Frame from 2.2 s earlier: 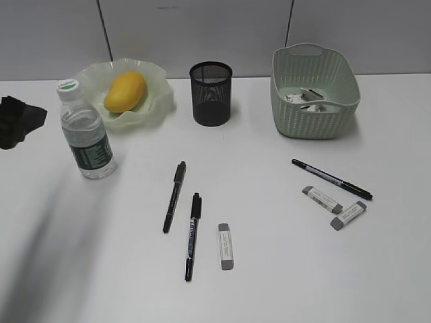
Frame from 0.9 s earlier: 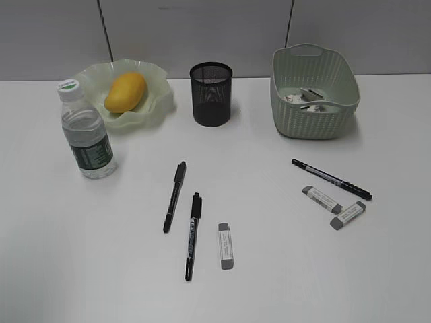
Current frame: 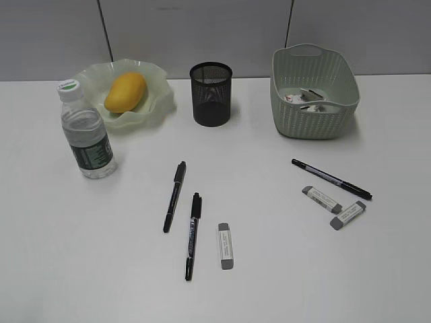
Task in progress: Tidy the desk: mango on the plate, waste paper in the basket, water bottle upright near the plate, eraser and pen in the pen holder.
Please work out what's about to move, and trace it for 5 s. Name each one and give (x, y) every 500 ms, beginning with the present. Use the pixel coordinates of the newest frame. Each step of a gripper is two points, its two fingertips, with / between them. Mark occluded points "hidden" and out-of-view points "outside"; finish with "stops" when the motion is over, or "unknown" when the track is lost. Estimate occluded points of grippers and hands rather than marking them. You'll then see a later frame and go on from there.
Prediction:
robot's right gripper: outside outside outside outside outside outside outside (420, 169)/outside (393, 166)/(405, 148) (382, 163)/(394, 148) (379, 161)/(391, 145)

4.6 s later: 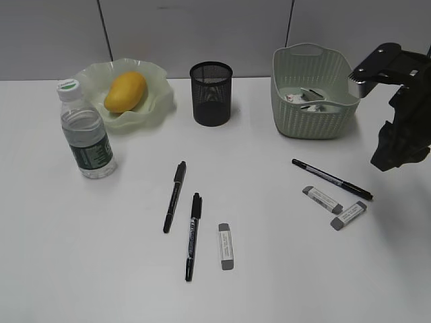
black marker pen: (332, 180) (332, 180) (332, 180) (332, 180) (332, 180) (332, 180) (332, 179) (333, 178) (311, 137) (253, 78) (185, 13)
robot's right gripper: (382, 163)/(394, 147) (375, 169)/(387, 154) (361, 175)/(369, 163) (356, 185)/(363, 174) (356, 179)/(364, 169) (352, 178)/(359, 168) (351, 186)/(357, 176) (351, 190)/(354, 185) (339, 154)/(343, 149) (256, 86)/(263, 85) (185, 11)/(189, 23)

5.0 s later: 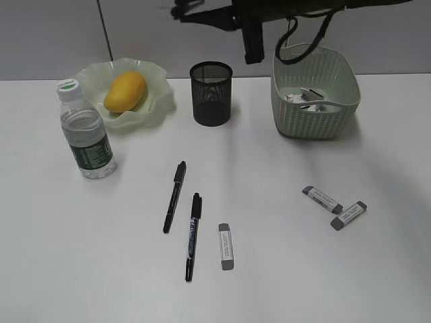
black marker pen: (179, 8) (197, 2) (197, 35) (199, 19) (201, 24) (204, 35) (208, 53) (211, 86) (211, 92) stops
robot's right gripper: (183, 4)/(186, 16) outside (194, 18)/(190, 25) (196, 11)/(192, 18) (200, 9)/(195, 15) (200, 24)/(196, 29) (206, 26)/(201, 30) (213, 19)/(195, 37) (212, 10)/(201, 38) outside (219, 6)/(242, 15)

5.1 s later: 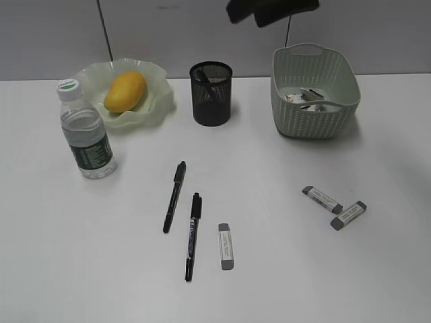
robot's right gripper: (233, 15)/(257, 21) (337, 10)/(368, 4) outside outside outside stops

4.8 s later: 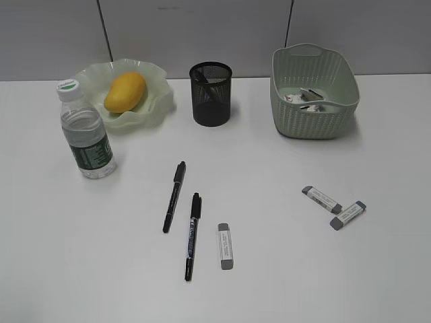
robot's left gripper: outside outside (42, 188)/(70, 193) (118, 169)/(144, 170) (121, 165)/(146, 167) (143, 170)/(167, 171) (150, 182)/(174, 183) (157, 183)/(180, 185) (163, 188)/(184, 190) (165, 184)/(184, 186) (177, 174)/(195, 176)

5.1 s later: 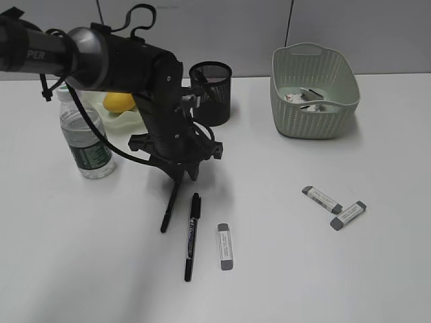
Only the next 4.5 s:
black marker pen: (173, 196) (165, 194) (164, 193) (165, 194) (165, 194) (164, 194) (180, 142) (202, 69) (223, 7) (224, 7)
robot's left gripper: (177, 174)/(195, 175) (172, 172)/(190, 175) (171, 170)/(188, 172) (172, 149)/(192, 153) (170, 162)/(189, 166) (167, 167)/(184, 172) (175, 163)/(182, 165) (206, 36)/(213, 36) outside outside

